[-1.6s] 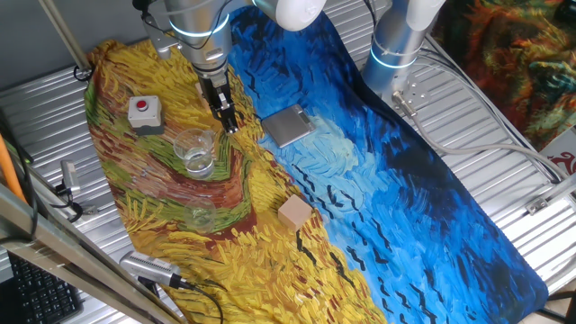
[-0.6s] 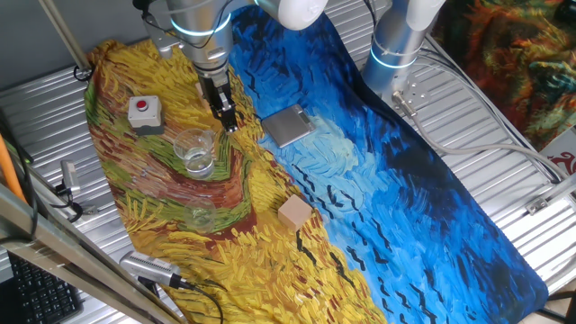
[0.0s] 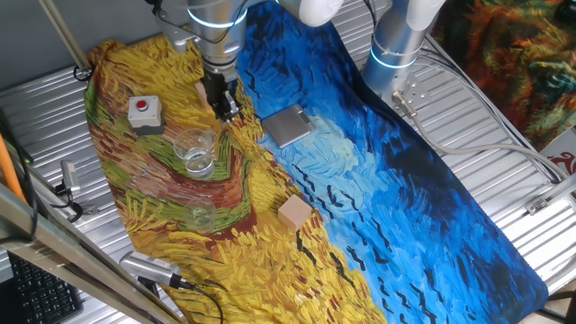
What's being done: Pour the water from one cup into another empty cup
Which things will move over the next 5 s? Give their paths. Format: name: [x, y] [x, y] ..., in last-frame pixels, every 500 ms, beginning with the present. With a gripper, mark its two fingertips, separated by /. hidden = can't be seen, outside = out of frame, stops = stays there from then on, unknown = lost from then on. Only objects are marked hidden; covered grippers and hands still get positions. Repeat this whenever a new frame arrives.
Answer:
gripper: [226, 127]/[218, 116] [222, 121]/[222, 121] [218, 118]/[218, 118] [210, 113]/[210, 113] [205, 114]/[205, 114] [201, 114]/[201, 114] [199, 115]/[199, 115] [198, 119]/[198, 119] [199, 120]/[199, 120] [199, 125]/[199, 125] [199, 127]/[199, 127]

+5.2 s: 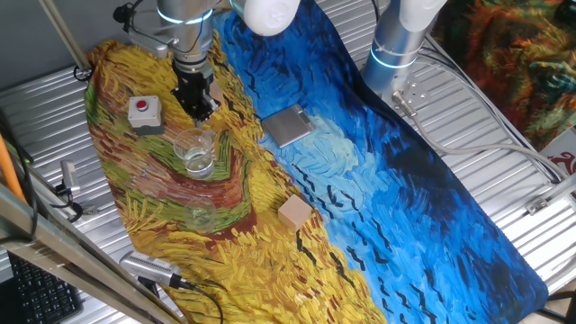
gripper: [199, 127]/[199, 127] [199, 128]/[199, 128] [199, 129]/[199, 129] [204, 131]/[194, 127] [205, 134]/[193, 128] [206, 136]/[194, 131] [207, 139]/[195, 133] [207, 140]/[195, 134] [208, 141]/[196, 135] [211, 142]/[198, 136] [211, 145]/[199, 139]

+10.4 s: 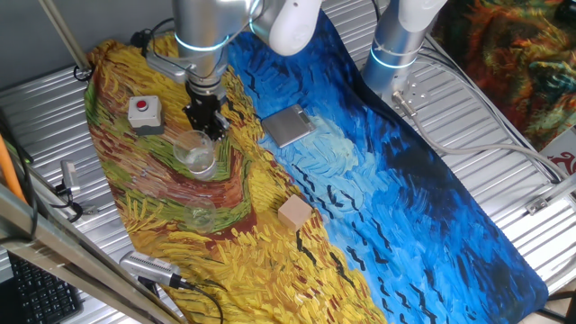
clear plastic cup with handle and water: [196, 155] [200, 157] [205, 160] [211, 163] [213, 165] [214, 164] [210, 167] [207, 169] stops
gripper: [211, 146]/[206, 143] [216, 148]/[211, 145] [221, 151]/[216, 148] [225, 153]/[220, 151] [227, 155]/[222, 152] [229, 153]/[224, 150] [224, 156]/[219, 153] [222, 157]/[216, 155] stops

